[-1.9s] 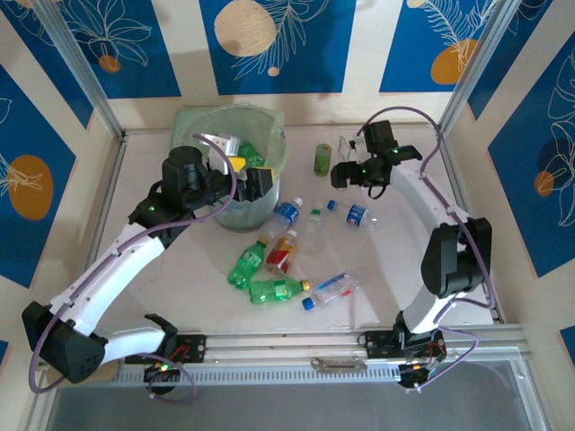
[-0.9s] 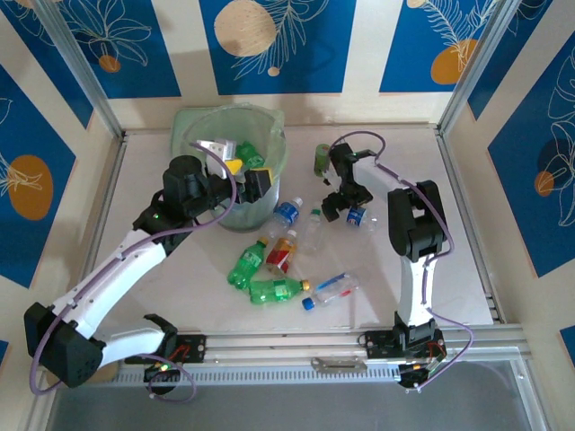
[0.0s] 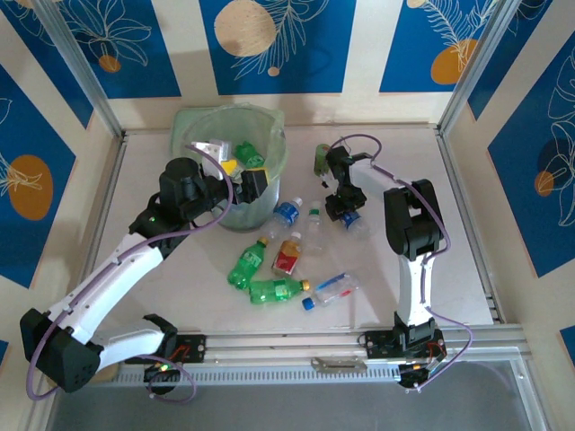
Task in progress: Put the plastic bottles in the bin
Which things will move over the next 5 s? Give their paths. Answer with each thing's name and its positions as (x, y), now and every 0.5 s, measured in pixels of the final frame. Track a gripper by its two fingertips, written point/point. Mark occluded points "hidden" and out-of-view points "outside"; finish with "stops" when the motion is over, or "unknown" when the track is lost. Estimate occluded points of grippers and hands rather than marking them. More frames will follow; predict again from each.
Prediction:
Pepsi bottle with blue cap: (350, 219) (351, 182) (330, 171) (309, 165) (304, 164) (303, 165) (293, 160) (265, 151) (237, 142) (243, 154) (249, 156)
robot's left gripper: (237, 163)/(265, 170) (243, 151)/(272, 161) (283, 165)/(309, 183) (294, 171)/(321, 188) (301, 169)/(319, 181) (302, 171)/(318, 182) (288, 166)/(305, 175) (230, 135)/(250, 141) (221, 145)/(241, 149) (219, 149)/(247, 155) (219, 143)/(250, 151)
robot's right gripper: (338, 218)/(351, 210) (338, 177)/(352, 176) (324, 159)/(333, 165) (306, 142)/(312, 145) (299, 145)/(306, 147) (301, 145)/(311, 148) (330, 140)/(338, 147) (338, 153)/(350, 166) (337, 156)/(350, 171) (336, 158)/(350, 174) (334, 166)/(350, 183)

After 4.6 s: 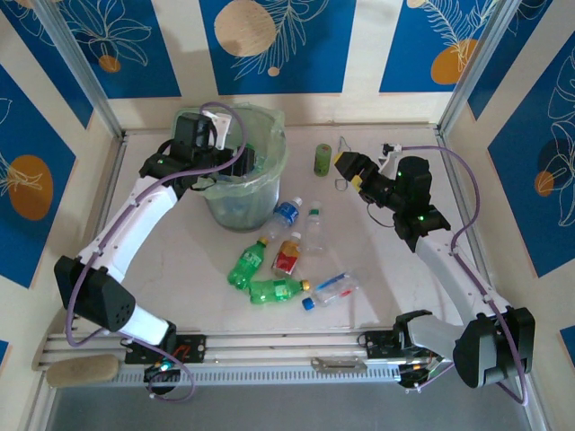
clear water bottle with blue cap: (333, 289) (333, 289) (333, 289) (333, 289) (333, 289) (330, 286) (328, 232) (327, 178) (309, 159) (299, 155) (295, 154)
robot's left gripper: (218, 149)/(248, 155) (223, 145)/(253, 155) (265, 176)/(289, 192) (268, 183)/(293, 200) (260, 179)/(287, 196) (251, 176)/(279, 192) (242, 174)/(273, 188) (256, 161)/(286, 177) (280, 163)/(305, 180) (288, 164)/(310, 178) (293, 166)/(307, 175)
robot's right gripper: (336, 159)/(350, 174) (331, 171)/(350, 188) (339, 224)/(363, 245) (335, 270)/(358, 295) (331, 269)/(349, 293) (331, 272)/(343, 286) (343, 234)/(353, 245) (334, 159)/(344, 167) (308, 144)/(317, 147) (300, 141)/(308, 143) (297, 141)/(307, 144)

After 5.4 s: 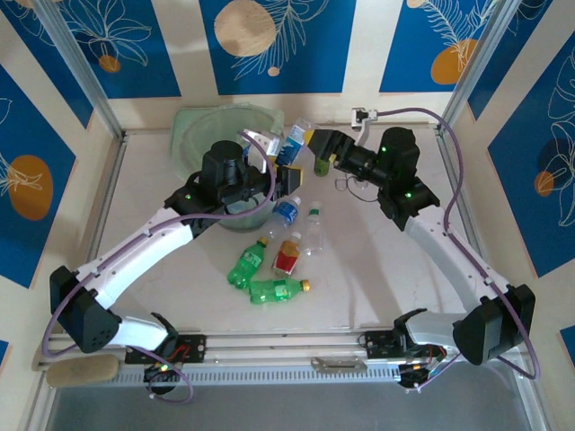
clear water bottle with blue cap: (290, 150) (266, 147) (241, 144) (226, 143) hidden hidden (208, 162) stops
clear bottle with green neck band: (314, 229) (314, 229) (314, 229) (314, 229) (314, 229) (314, 229) (314, 229) (314, 229) (315, 230) (319, 215) (321, 182)
robot's left gripper: (286, 161)/(301, 169) (238, 137)/(256, 144) (211, 144)/(231, 147) (213, 152)/(237, 157) (207, 147)/(237, 153) (226, 158)/(253, 165) (242, 165)/(270, 176) (239, 169)/(268, 180) (236, 166)/(265, 178) (237, 167)/(267, 177) (268, 170)/(295, 185)
robot's right gripper: (306, 134)/(319, 141) (327, 148)/(341, 160) (329, 156)/(343, 169) (329, 156)/(343, 169) (329, 156)/(343, 170) (316, 185)/(335, 197) (306, 210)/(330, 219) (302, 223)/(325, 227) (306, 226)/(324, 229) (314, 205)/(329, 211) (322, 162)/(331, 171)

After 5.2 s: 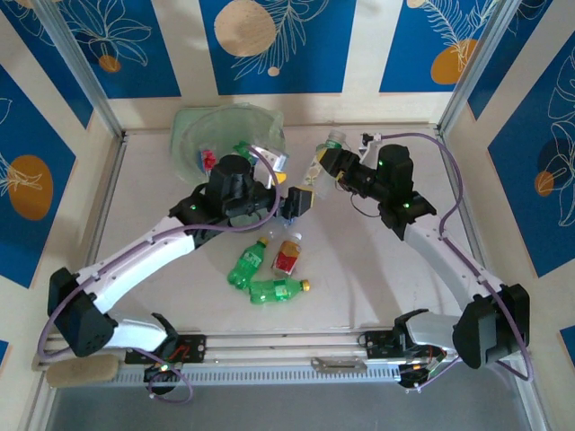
clear bottle with green neck band: (322, 169) (319, 164) (317, 163) (317, 162) (310, 157) (285, 137) (231, 124) (221, 135) (228, 154) (232, 164) (232, 164)
robot's left gripper: (286, 177)/(312, 192) (298, 174)/(324, 189) (303, 173)/(324, 187) (308, 174)/(323, 184) (308, 172)/(323, 182) (285, 155)/(301, 164) (215, 129)/(235, 132) (210, 148)/(230, 150) (208, 151)/(236, 153) (203, 148)/(234, 151) (179, 190)/(212, 191)
robot's right gripper: (320, 156)/(328, 164) (315, 153)/(322, 160) (314, 154)/(320, 162) (314, 152)/(321, 161) (328, 148)/(337, 158) (344, 151)/(355, 163) (333, 163)/(346, 177) (331, 165)/(344, 178) (330, 165)/(342, 179) (318, 176)/(332, 189) (290, 199)/(307, 211)

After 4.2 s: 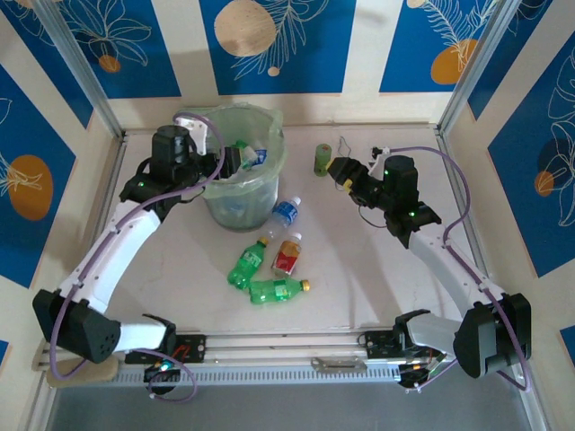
blue-label bottle with white cap: (282, 220) (282, 220) (281, 220) (280, 220) (281, 221) (291, 214) (315, 181) (314, 172) stops
robot's left gripper: (205, 149)/(234, 152) (195, 159)/(228, 163) (180, 211)/(212, 210) (189, 234)/(216, 229) (199, 231)/(224, 225) (200, 227)/(225, 222) (196, 188)/(221, 187) (259, 175)/(283, 185) (279, 174)/(303, 186) (284, 176)/(306, 189) (299, 183)/(314, 200)
robot's right gripper: (329, 166)/(342, 179) (307, 188)/(322, 201) (283, 200)/(301, 211) (276, 206)/(294, 217) (277, 207)/(291, 217) (290, 201)/(302, 210) (318, 164)/(330, 172) (310, 161)/(320, 163) (303, 158)/(312, 158) (304, 160)/(314, 160) (306, 160)/(316, 160)

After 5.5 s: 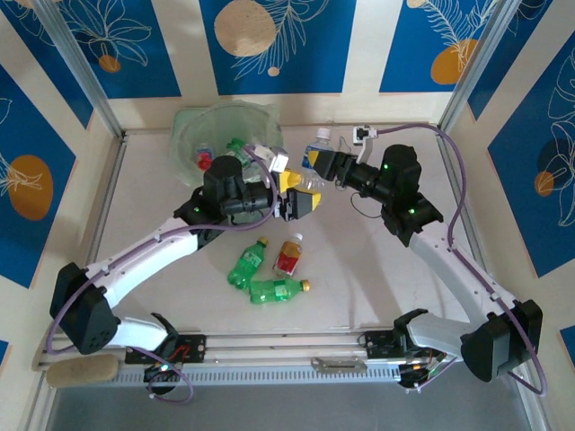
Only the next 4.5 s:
blue-label bottle with white cap: (315, 165) (313, 168) (313, 167) (299, 158) (253, 131) (222, 123) (218, 132) (218, 140) (219, 145) (222, 145)
robot's left gripper: (304, 179)/(320, 196) (307, 176)/(325, 191) (313, 178)/(323, 187) (303, 171)/(313, 178) (259, 134)/(274, 141) (209, 133)/(228, 135) (212, 145)/(230, 148) (204, 146)/(236, 151) (200, 152)/(232, 158) (222, 192)/(246, 200)
robot's right gripper: (311, 154)/(321, 155) (308, 157)/(317, 157) (309, 157)/(318, 157) (317, 154)/(330, 156) (326, 157)/(340, 162) (323, 158)/(337, 166) (321, 159)/(334, 167) (320, 160)/(333, 169) (312, 173)/(327, 182) (295, 214)/(314, 225)

